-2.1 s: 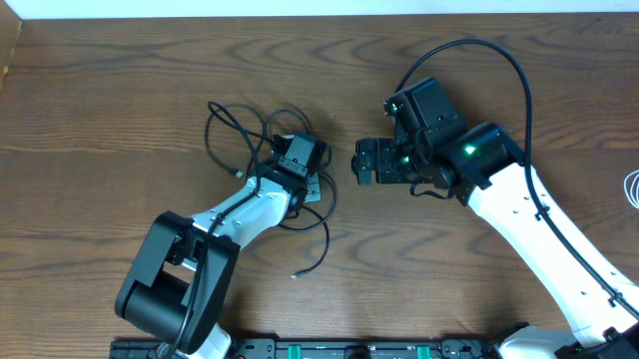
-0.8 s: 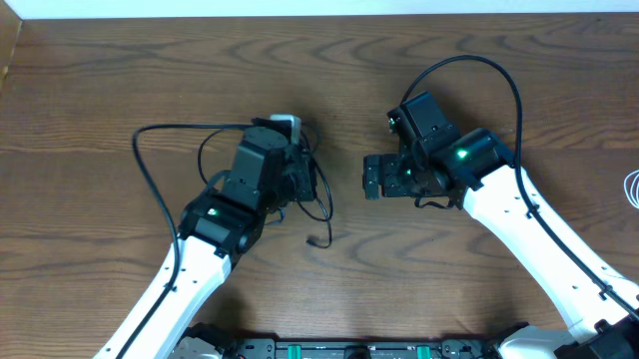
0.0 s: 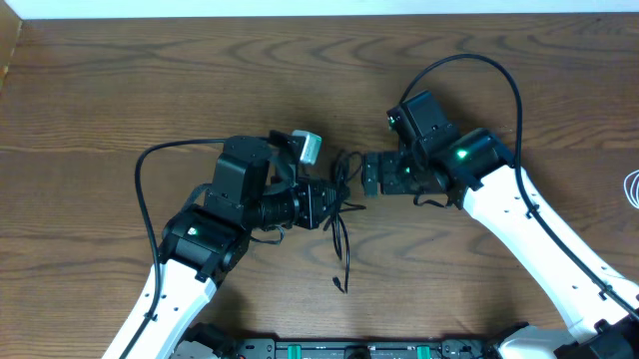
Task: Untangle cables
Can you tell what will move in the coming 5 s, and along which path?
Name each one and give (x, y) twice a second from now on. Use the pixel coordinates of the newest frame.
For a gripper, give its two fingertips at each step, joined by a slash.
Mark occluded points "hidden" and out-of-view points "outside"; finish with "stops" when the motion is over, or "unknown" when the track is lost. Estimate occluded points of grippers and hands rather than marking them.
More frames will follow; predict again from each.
long black USB cable: (326, 207) (326, 200) (325, 199) (323, 200) (319, 191) (317, 173) (315, 171) (314, 170) (314, 174) stops
short black USB cable: (341, 201) (340, 191) (338, 191) (334, 194) (332, 182) (335, 163) (335, 161) (329, 156) (329, 160) (329, 164) (324, 162)
robot's left gripper: (346, 190)/(347, 191) (349, 184)/(351, 184) (346, 180)/(347, 181) (347, 182)/(348, 184) (348, 177)/(349, 178) (345, 136)/(346, 137) (333, 128)/(334, 128) (328, 126)/(329, 126) stops
robot's right gripper: (364, 177)/(414, 177) (372, 158)/(394, 159) (377, 142)/(401, 147) (348, 154)/(364, 155) (381, 172)/(381, 172) (368, 178)/(372, 177) (361, 152)/(367, 150) (403, 133)/(407, 132) (422, 140)/(436, 134) (391, 158)/(403, 146) (335, 174)/(349, 151)

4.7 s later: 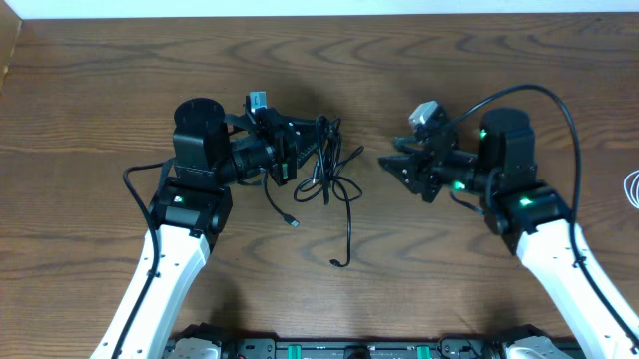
long black USB cable: (316, 179) (311, 176) (322, 168) (373, 150) (393, 142) (391, 149) (387, 160) (364, 170) (326, 175) (244, 165) (248, 170)
short black USB cable: (329, 166) (321, 161) (329, 153) (379, 147) (401, 146) (399, 156) (395, 166) (379, 171) (344, 172) (257, 157) (264, 156)
robot's left gripper: (328, 127)/(328, 125) (329, 127)/(329, 125) (329, 132)/(329, 130) (261, 103)/(261, 102) (334, 159)/(351, 150) (364, 162)/(400, 152) (381, 146)/(383, 145) (313, 155)/(314, 154) (300, 150)/(301, 149) (227, 111)/(227, 110) (268, 104)/(269, 103)
robot's right gripper: (378, 160)/(389, 146) (320, 166)/(338, 142) (336, 129)/(336, 129) (444, 138)/(444, 138) (418, 140)/(418, 140) (404, 147)/(404, 147) (407, 161)/(407, 161) (404, 180)/(404, 180) (416, 174)/(416, 174) (510, 154)/(510, 154) (428, 155)/(443, 153)

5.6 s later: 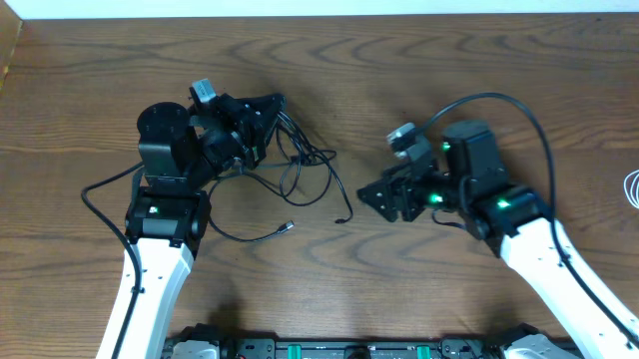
long black USB cable: (280, 179) (276, 182) (276, 188) (283, 198) (290, 209) (300, 217) stops
short black USB cable: (300, 160) (295, 165) (295, 175) (303, 195) (310, 214) (320, 231) (323, 236) stops
robot's left gripper: (281, 98)/(281, 96) (285, 100)/(284, 98) (306, 115)/(307, 115) (325, 140)/(325, 141) (279, 137)/(279, 135) (298, 183)/(298, 181) (300, 192)/(300, 190) stops
robot's right gripper: (357, 194)/(379, 177) (317, 200)/(322, 191) (331, 176)/(333, 169) (337, 167)/(346, 160) (331, 176)/(349, 178) (339, 200)/(367, 203) (342, 213)/(373, 197) (323, 260)/(338, 248) (311, 254)/(327, 243) (316, 243)/(334, 235) (326, 240)/(344, 232)

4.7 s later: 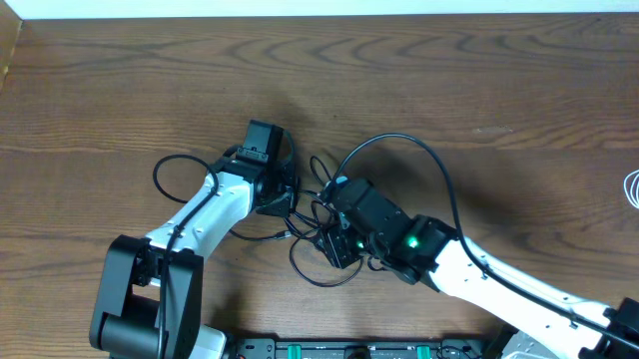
long black USB cable: (304, 216) (304, 216) (304, 216) (304, 216) (305, 213) (307, 210) (306, 211) (279, 219) (275, 221) (274, 227) (274, 227)
short black USB cable: (321, 237) (321, 237) (321, 237) (320, 237) (319, 237) (319, 237) (316, 239) (301, 221) (296, 222) (295, 231) (294, 232)
robot's left gripper: (296, 195)/(297, 192) (296, 195)/(297, 192) (296, 195)/(297, 192) (296, 195)/(297, 192) (296, 195)/(297, 192) (296, 195)/(297, 192) (296, 195)/(297, 192) (291, 177)/(291, 175) (276, 176)/(276, 174) (274, 178)/(274, 176) (273, 182)/(273, 180)
robot's right gripper: (315, 241)/(333, 232) (326, 240)/(344, 233) (324, 249)/(340, 242) (320, 249)/(336, 242) (322, 242)/(338, 236) (332, 227)/(349, 220) (340, 226)/(340, 226) (326, 219)/(326, 219) (380, 160)/(380, 160) (357, 191)/(370, 180) (293, 252)/(304, 243)

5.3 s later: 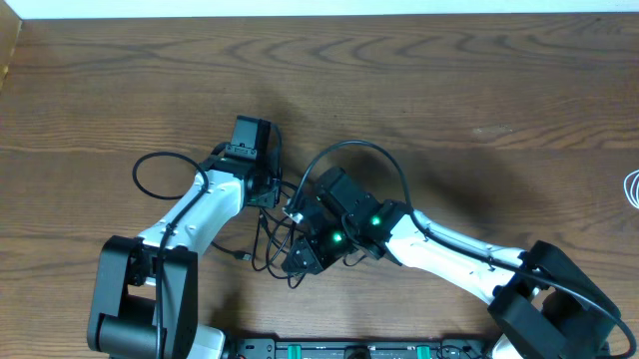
long black USB cable: (274, 227) (274, 219) (280, 201) (274, 189) (280, 179) (295, 159) (313, 145) (337, 153) (361, 161) (370, 163) (358, 155)
short black USB cable: (294, 232) (293, 219) (287, 205) (286, 170) (301, 148) (339, 142) (360, 142) (341, 147) (323, 152) (316, 154) (326, 151)
robot's left gripper: (273, 182)/(273, 180) (264, 186)/(264, 184) (248, 161)/(247, 159) (289, 99)/(289, 98) (325, 101)/(325, 101) (327, 93)/(327, 93) (283, 79)/(283, 79) (250, 71)/(250, 71) (271, 76)/(270, 76) (315, 92)/(315, 92) (315, 91)/(315, 92)
robot's right gripper: (283, 266)/(286, 264) (314, 206)/(314, 206) (389, 185)/(389, 185) (385, 169)/(417, 165) (333, 137)/(365, 136) (347, 153)/(356, 155) (487, 146)/(487, 146) (547, 149)/(547, 149) (496, 137)/(533, 161) (367, 134)/(390, 139) (359, 164)/(359, 164)

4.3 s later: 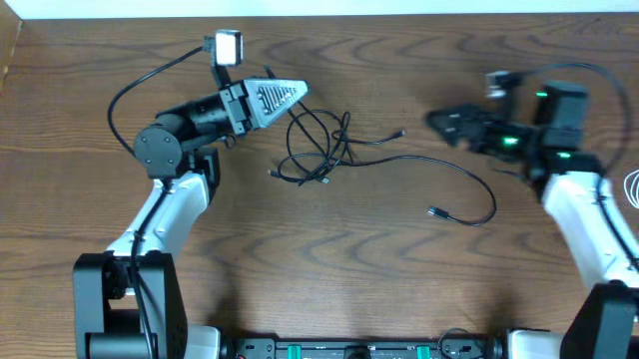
long black USB cable: (375, 166) (363, 158) (350, 151) (337, 144) (326, 158) (333, 157) (344, 152) (337, 144) (333, 141) (336, 145) (334, 149)
short black USB cable: (312, 156) (322, 152) (331, 149) (341, 146) (299, 151) (287, 154) (299, 160) (345, 166) (358, 170) (345, 174) (341, 171)
robot's left gripper: (306, 87)/(305, 88) (316, 92)/(315, 92) (293, 85)/(293, 86) (172, 75)/(172, 75) (212, 79)/(212, 79) (291, 76)/(291, 76) (292, 74)/(291, 75) (221, 75)/(220, 77) (205, 47)/(205, 48) (238, 56)/(237, 57) (229, 80)/(228, 81)
robot's right gripper: (423, 117)/(447, 124) (336, 157)/(356, 160) (457, 159)/(457, 159) (545, 158)/(545, 158) (448, 113)/(484, 124) (321, 144)/(352, 141) (304, 163)/(343, 163) (444, 131)/(482, 145) (416, 123)/(457, 123) (305, 153)/(336, 123) (282, 128)/(306, 112)

